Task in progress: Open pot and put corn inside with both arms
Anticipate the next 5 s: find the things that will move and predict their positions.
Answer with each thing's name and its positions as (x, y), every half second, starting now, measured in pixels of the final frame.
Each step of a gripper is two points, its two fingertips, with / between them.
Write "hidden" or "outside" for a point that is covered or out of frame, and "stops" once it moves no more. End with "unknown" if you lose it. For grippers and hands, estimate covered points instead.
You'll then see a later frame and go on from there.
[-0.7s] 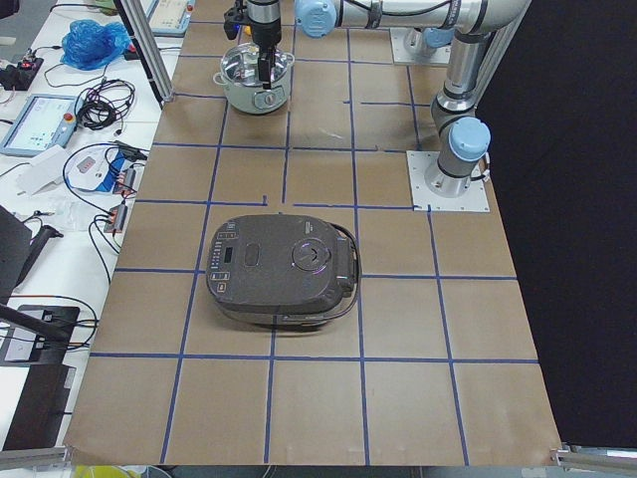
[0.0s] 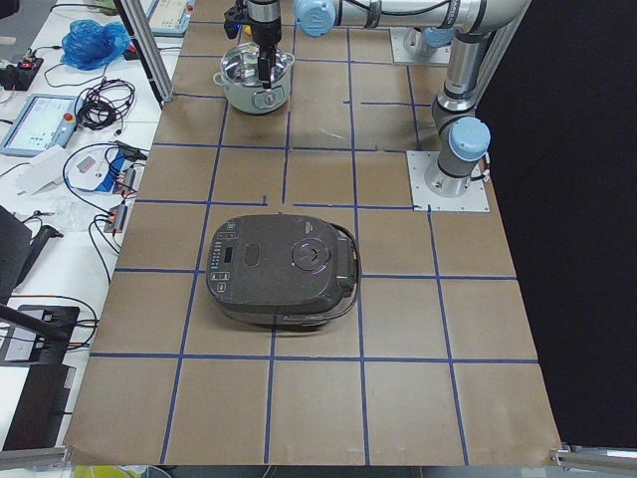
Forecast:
glass pot lid: (255, 65) (255, 65) (255, 65) (255, 65) (255, 65) (255, 65) (255, 64) (255, 60) (247, 93) (240, 127) (236, 154)
left gripper: (267, 89)/(266, 79) (251, 74)/(251, 66) (241, 63)/(242, 55) (244, 59)/(245, 51) (247, 55)/(248, 47) (248, 58)/(249, 51) (250, 60)/(251, 53) (250, 55)/(251, 49) (242, 89)/(243, 82) (235, 124)/(236, 117) (231, 150)/(232, 143)
right gripper: outside outside outside outside (260, 34)/(260, 27) (260, 34)/(260, 28) (260, 34)/(260, 28) (258, 29)/(258, 23) (253, 35)/(253, 29) (248, 41)/(248, 35) (248, 52)/(247, 46)

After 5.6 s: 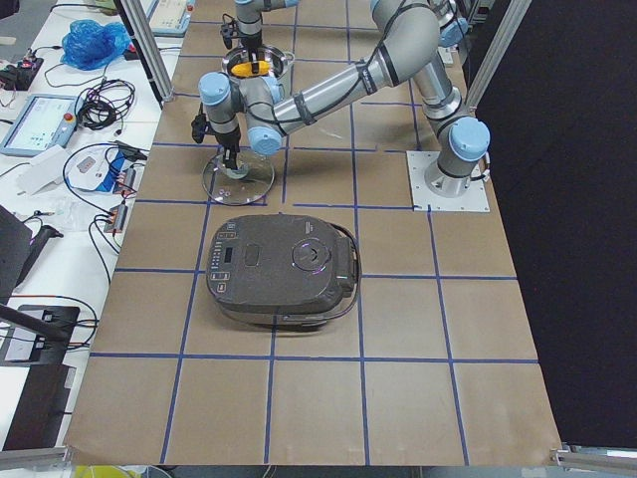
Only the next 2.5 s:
left gripper: (232, 172)/(233, 163) (240, 141)/(242, 132) (249, 110)/(251, 101) (255, 85)/(257, 76) stops

